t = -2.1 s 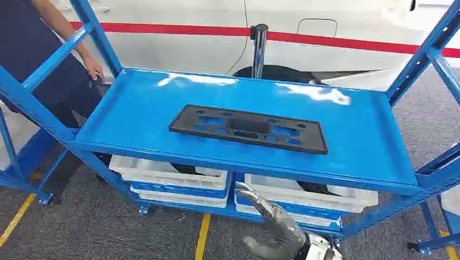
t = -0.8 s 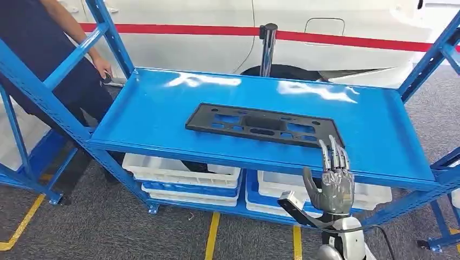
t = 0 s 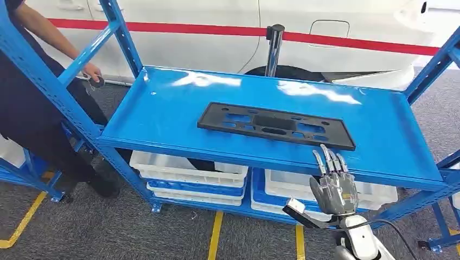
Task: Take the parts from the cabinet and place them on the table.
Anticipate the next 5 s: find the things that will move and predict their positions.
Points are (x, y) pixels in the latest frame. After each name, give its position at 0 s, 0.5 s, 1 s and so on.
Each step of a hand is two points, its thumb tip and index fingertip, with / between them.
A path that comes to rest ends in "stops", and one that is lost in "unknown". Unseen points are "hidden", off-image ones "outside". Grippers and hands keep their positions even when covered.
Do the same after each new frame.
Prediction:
right robot hand: (311, 177)/(314, 151) (336, 168)/(344, 138) (341, 162)/(348, 132) (319, 175)/(317, 147) (284, 189)/(273, 161) (273, 175)/(263, 145) (271, 162)/(264, 131) (281, 158)/(275, 131) (283, 154)/(278, 127) (285, 149)/(281, 123) (284, 149)/(280, 123)
human hand on the right: (97, 80)/(101, 78) (94, 84)/(98, 81) (92, 86)/(97, 82) (91, 84)/(95, 81) (93, 79)/(97, 76) (93, 76)/(96, 73) stops
human hand on the left: outside outside outside outside outside outside (40, 1)/(53, 1) (47, 1)/(62, 3) (49, 1)/(61, 6) (50, 1)/(60, 10) (52, 1)/(64, 8)

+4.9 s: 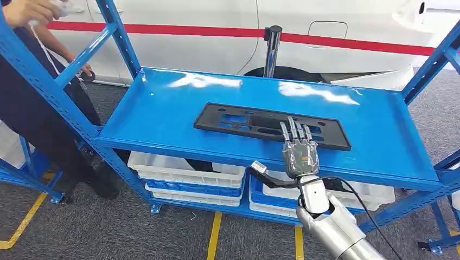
black plastic license plate bracket: (273, 126) (277, 126) (259, 128) (264, 129) (260, 131) (263, 135) (261, 138) (260, 140) (265, 140) (300, 124) (415, 92)
right robot hand: (285, 149)/(281, 122) (281, 149)/(276, 124) (279, 146)/(275, 119) (281, 147)/(278, 121) (276, 148)/(271, 123) (261, 149)/(253, 127) (251, 151)/(243, 135) (253, 152)/(246, 139) (261, 151)/(259, 139) (295, 139)/(311, 129) (387, 118)/(423, 106)
human hand on the right: (90, 76)/(93, 73) (93, 75)/(96, 73) (86, 80)/(90, 78) (85, 79)/(89, 76) (83, 81)/(86, 78) (82, 82)/(86, 79) (81, 85)/(85, 82) (81, 88)/(85, 84) (83, 88)/(87, 84) (87, 86)/(92, 83) (91, 85)/(98, 89)
human hand on the left: (50, 1)/(61, 9) (58, 1)/(73, 2) (36, 4)/(51, 9) (41, 2)/(56, 5) (37, 5)/(52, 8) (41, 4)/(55, 9) (36, 5)/(49, 13) outside outside outside outside

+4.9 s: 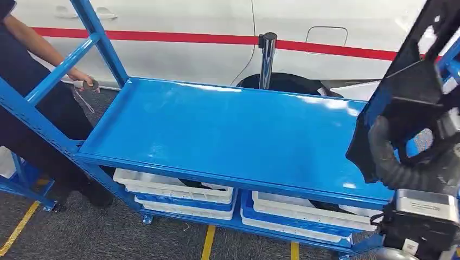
black plastic license plate bracket: (413, 90) (425, 100) (425, 108) (420, 113) (415, 116) (412, 118) (416, 121) (413, 121) (416, 124) stops
right robot hand: (380, 118)/(418, 106) (416, 121)/(444, 107) (416, 133)/(443, 115) (403, 144)/(432, 122) (398, 150)/(427, 127) (394, 154)/(424, 129) (399, 154)/(428, 130) (391, 156)/(423, 131) (398, 155)/(428, 133) (405, 155)/(433, 134) (404, 153)/(431, 133)
human hand on the right: (91, 85)/(98, 90) (89, 87)/(94, 88) (88, 89)/(92, 88) (86, 86)/(90, 84) (82, 80)/(86, 77) (78, 74)/(82, 72) (82, 67)/(87, 65) (114, 53)/(118, 51) (155, 47)/(160, 46) (197, 42)/(201, 40) (244, 41)/(248, 39)

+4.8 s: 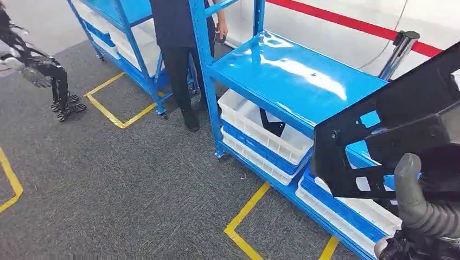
black plastic license plate bracket: (421, 129) (411, 124) (403, 123) (398, 124) (399, 129) (401, 135) (396, 140) (393, 144) (399, 147) (404, 150) (409, 153)
right robot hand: (410, 154)/(436, 135) (396, 150)/(424, 131) (386, 149)/(415, 130) (378, 150)/(408, 131) (378, 154)/(409, 136) (381, 160)/(412, 141) (376, 167)/(407, 147) (375, 170)/(405, 150) (382, 171)/(411, 153) (386, 173)/(416, 155) (391, 174)/(421, 157)
human hand on the right: (221, 39)/(226, 37) (278, 45)/(282, 42) outside outside outside outside outside outside outside outside outside

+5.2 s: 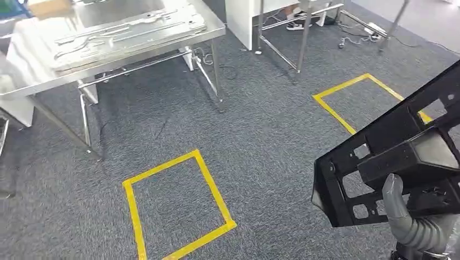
black plastic license plate bracket: (410, 154) (420, 150) (427, 138) (420, 139) (420, 138) (420, 137) (425, 137) (428, 137) (431, 137) (428, 136) (429, 131)
right robot hand: (394, 175)/(423, 158) (404, 171)/(433, 154) (416, 156)/(442, 141) (404, 157)/(433, 141) (403, 156)/(432, 141) (403, 155)/(432, 140) (407, 154)/(437, 140) (410, 153)/(440, 139) (414, 153)/(443, 139) (409, 152)/(439, 138) (412, 147)/(441, 133)

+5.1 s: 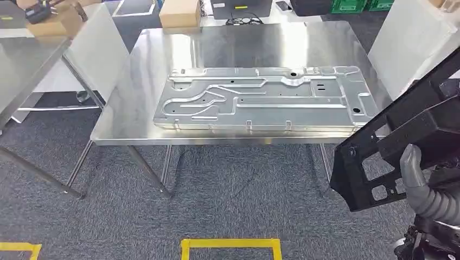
black plastic license plate bracket: (430, 129) (433, 126) (435, 123) (423, 108) (341, 103) (249, 119) (248, 118) (257, 130) (259, 142) (261, 146) (264, 144)
right robot hand: (413, 145)/(441, 131) (422, 129)/(448, 123) (432, 114)/(454, 114) (415, 108)/(438, 106) (330, 123)/(351, 106) (250, 130)/(259, 107) (245, 127)/(251, 106) (253, 137)/(250, 118) (257, 148)/(250, 128) (257, 148)/(251, 128) (254, 143)/(254, 122)

